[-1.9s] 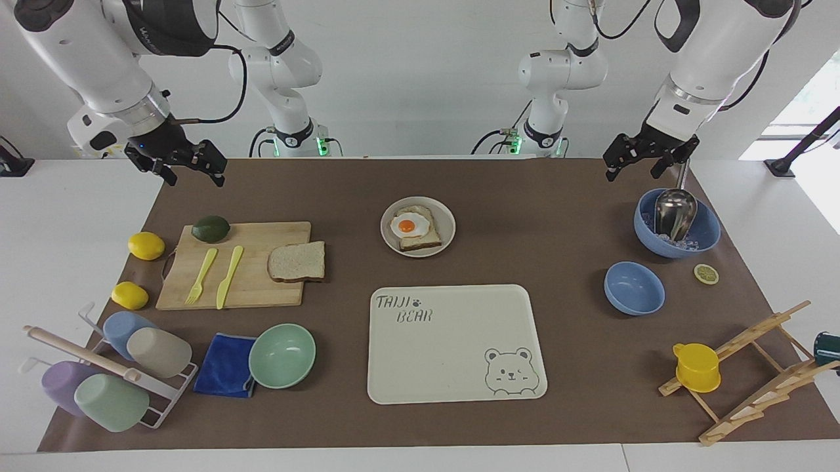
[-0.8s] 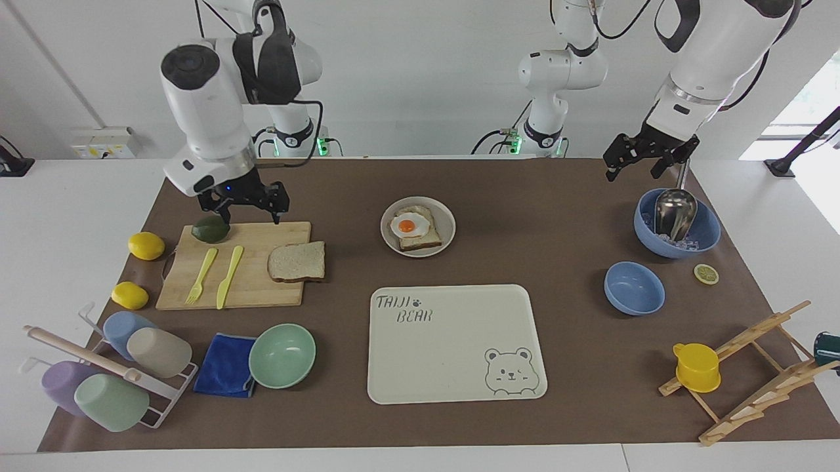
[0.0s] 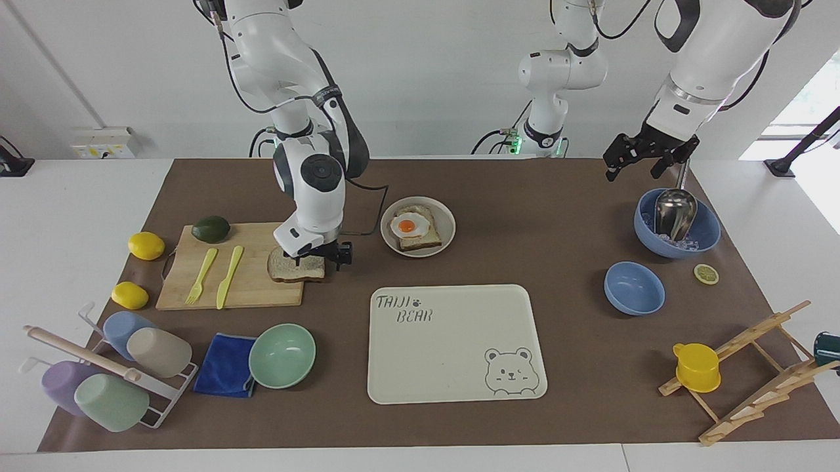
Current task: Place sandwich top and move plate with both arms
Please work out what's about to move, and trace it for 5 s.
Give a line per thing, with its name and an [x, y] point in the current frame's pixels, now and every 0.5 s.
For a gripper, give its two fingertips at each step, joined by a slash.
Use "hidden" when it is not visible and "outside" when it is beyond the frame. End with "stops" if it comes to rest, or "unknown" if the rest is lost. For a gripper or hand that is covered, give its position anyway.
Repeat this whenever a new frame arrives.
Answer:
plain bread slice: [297, 261] [297, 261] [297, 261] [297, 261] [297, 261] [297, 261] [293, 262] [283, 263] [299, 253] [362, 223] [390, 216]
robot's right gripper: [298, 262]/[334, 266] [295, 261]/[331, 265] [295, 260]/[331, 264] [295, 260]/[330, 264] [291, 261]/[326, 265] [289, 262]/[323, 265] [291, 261]/[319, 263] [297, 259]/[304, 260] [301, 248]/[306, 248] [370, 212]/[373, 212] [400, 210]/[403, 210]

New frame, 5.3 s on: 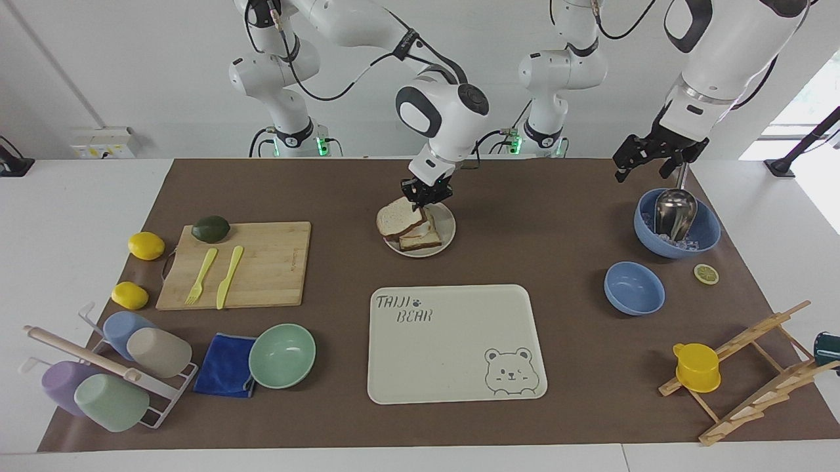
robot's left gripper: [622, 179]/[663, 175] [628, 179]/[668, 175] [627, 179]/[667, 175] [617, 190]/[657, 186] [529, 215]/[566, 213] [480, 233]/[514, 234] [462, 231]/[491, 233] [451, 234]/[475, 235] [449, 235]/[465, 235] [451, 234]/[457, 234] [453, 234]/[454, 234]
robot's right gripper: [412, 209]/[415, 209] [421, 214]/[424, 214] [417, 218]/[433, 218] [380, 217]/[417, 222] [265, 201]/[308, 210] [186, 193]/[231, 199] [185, 189]/[231, 191] [187, 186]/[231, 187] stops

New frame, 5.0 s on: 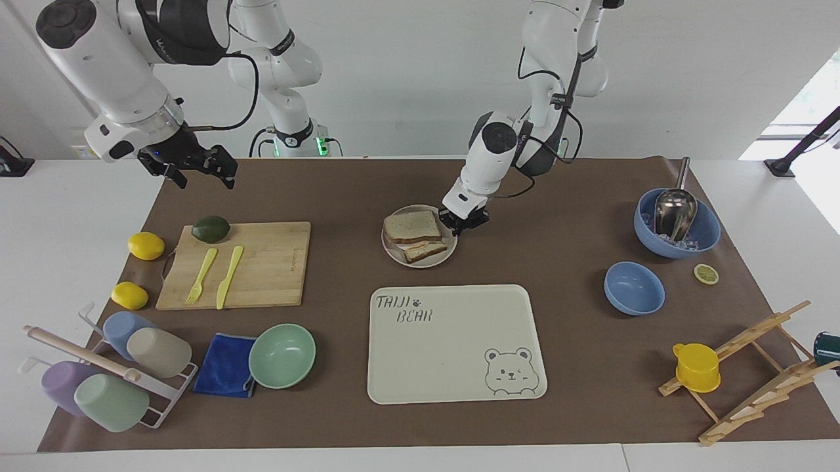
plain bread slice: [412, 227] [415, 235] [435, 254] [448, 292] [452, 316] [455, 325] stops
round white plate: [420, 236] [425, 243] [444, 260] [457, 298] [460, 324] [462, 334] stops
egg-topped bread slice: [420, 239] [425, 246] [444, 265] [457, 303] [460, 328] [462, 338] stops
robot's left gripper: [453, 234]/[454, 234] [459, 234]/[461, 233] [482, 245]/[483, 244] [498, 282]/[499, 281] [502, 313]/[503, 312] [495, 316]/[507, 313] [502, 320]/[532, 312] [537, 319]/[567, 309] [589, 276]/[625, 267] [629, 234]/[666, 225] [650, 234]/[686, 223]

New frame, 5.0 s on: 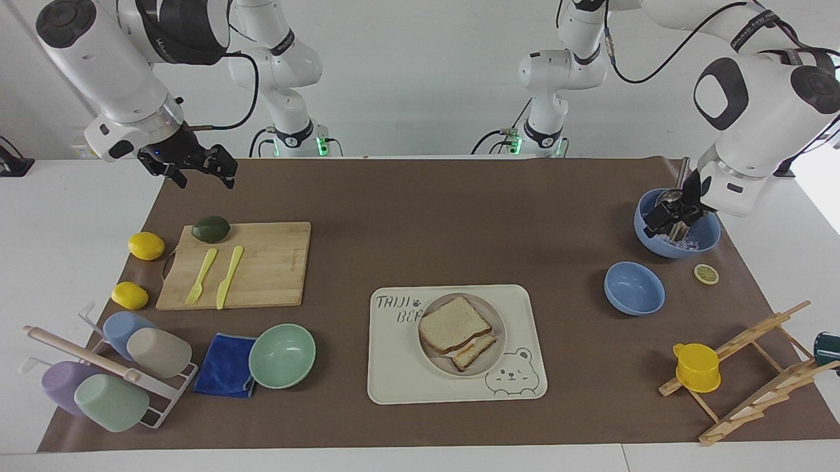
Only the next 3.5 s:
robot's left gripper: [650, 234]/[686, 223] [654, 211]/[690, 202] [632, 198]/[669, 191] [624, 195]/[663, 190] [626, 192]/[665, 188] stops

